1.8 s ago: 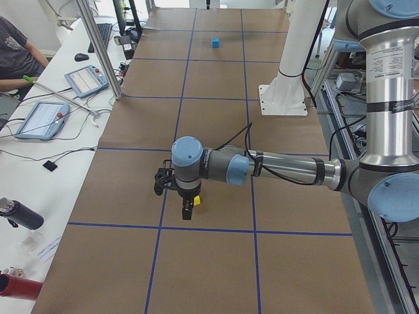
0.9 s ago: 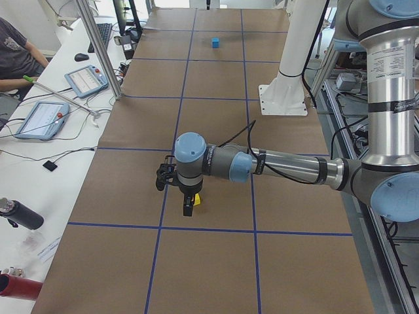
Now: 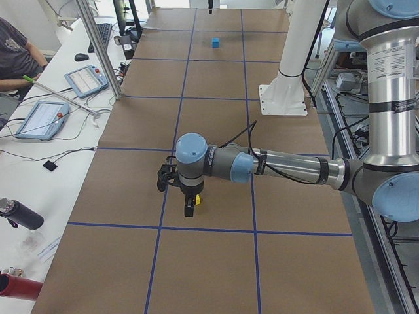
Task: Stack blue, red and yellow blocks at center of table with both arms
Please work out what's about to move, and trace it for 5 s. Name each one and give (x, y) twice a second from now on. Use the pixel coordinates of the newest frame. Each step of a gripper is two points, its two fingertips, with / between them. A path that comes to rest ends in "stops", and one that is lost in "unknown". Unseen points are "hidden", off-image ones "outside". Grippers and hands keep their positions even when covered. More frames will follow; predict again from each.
blue block: (215, 43) (215, 43) (215, 43) (215, 43) (215, 43) (215, 43) (214, 44) (207, 54) (206, 68) (205, 79) (203, 88)
robot's right gripper: (211, 16)/(210, 11) (213, 31)/(212, 26) (214, 39)/(213, 34) (214, 43)/(213, 37) (216, 44)/(215, 39) (216, 46)/(215, 41) (215, 46)/(214, 43) (208, 54)/(207, 50) (205, 71)/(205, 67) (204, 89)/(205, 85) (202, 94)/(203, 90)

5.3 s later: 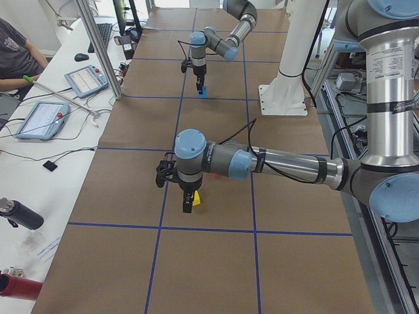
robot's left gripper: (188, 210)/(192, 188) (188, 210)/(192, 188) (188, 210)/(192, 188) (188, 210)/(192, 188) (188, 210)/(192, 189) (189, 211)/(192, 189) (189, 208)/(192, 187) (194, 193)/(193, 174) (208, 177)/(203, 161) (219, 170)/(213, 156) (221, 172)/(215, 159)
robot's right gripper: (202, 96)/(203, 90) (203, 97)/(204, 92) (203, 98)/(204, 93) (204, 98)/(204, 93) (204, 98)/(204, 93) (203, 98)/(204, 93) (203, 99)/(204, 90) (201, 92)/(202, 83) (202, 75)/(203, 68) (202, 66)/(203, 59) (202, 63)/(204, 56)

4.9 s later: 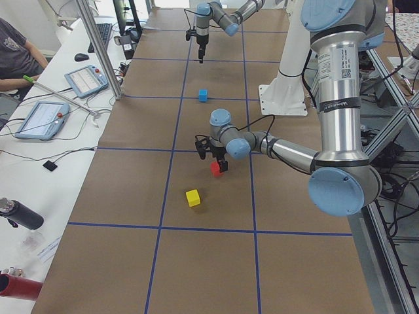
red block: (217, 169) (216, 168) (216, 166) (213, 137) (208, 108) (204, 94) (201, 88) (200, 87) (201, 87) stops
robot's left gripper: (221, 172)/(215, 158) (220, 173)/(214, 160) (219, 172)/(215, 161) (214, 149)/(211, 141) (212, 107)/(210, 100) (205, 93)/(205, 87) (200, 92)/(201, 87) (201, 91)/(202, 86) stops
robot's right gripper: (202, 64)/(204, 57) (201, 61)/(204, 54) (200, 56)/(203, 50) (197, 49)/(202, 43) (195, 43)/(199, 36) (198, 38)/(201, 31) stops

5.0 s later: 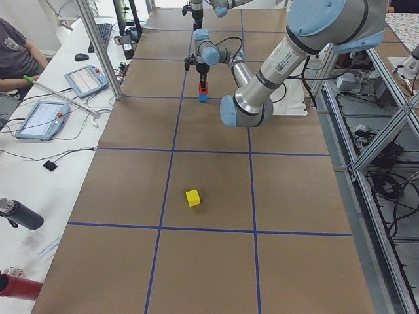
robot's left gripper: (204, 92)/(204, 87) (204, 92)/(204, 87) (203, 92)/(204, 87) (203, 92)/(204, 87) (203, 93)/(204, 87) (203, 93)/(204, 87) (203, 93)/(204, 87) (203, 93)/(204, 86) (201, 90)/(202, 81) (199, 93)/(200, 83) (191, 123)/(194, 111)

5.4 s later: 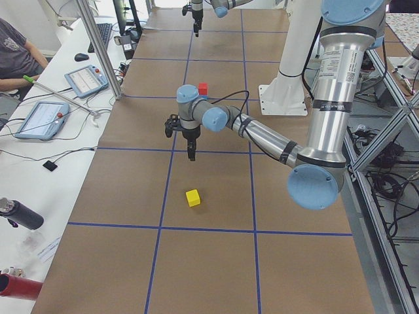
yellow block: (193, 198) (193, 198) (193, 198) (193, 198) (193, 198) (190, 186) (188, 172) (193, 134) (197, 96) (199, 81) (199, 81)
robot's left gripper: (192, 159)/(194, 144) (191, 191)/(190, 175) (192, 201)/(189, 184) (193, 206)/(189, 189) (193, 208)/(189, 192) (195, 204)/(192, 192) (189, 177)/(186, 168) (188, 119)/(187, 111) (199, 91)/(199, 84) (200, 83)/(200, 78) (200, 84)/(200, 79)

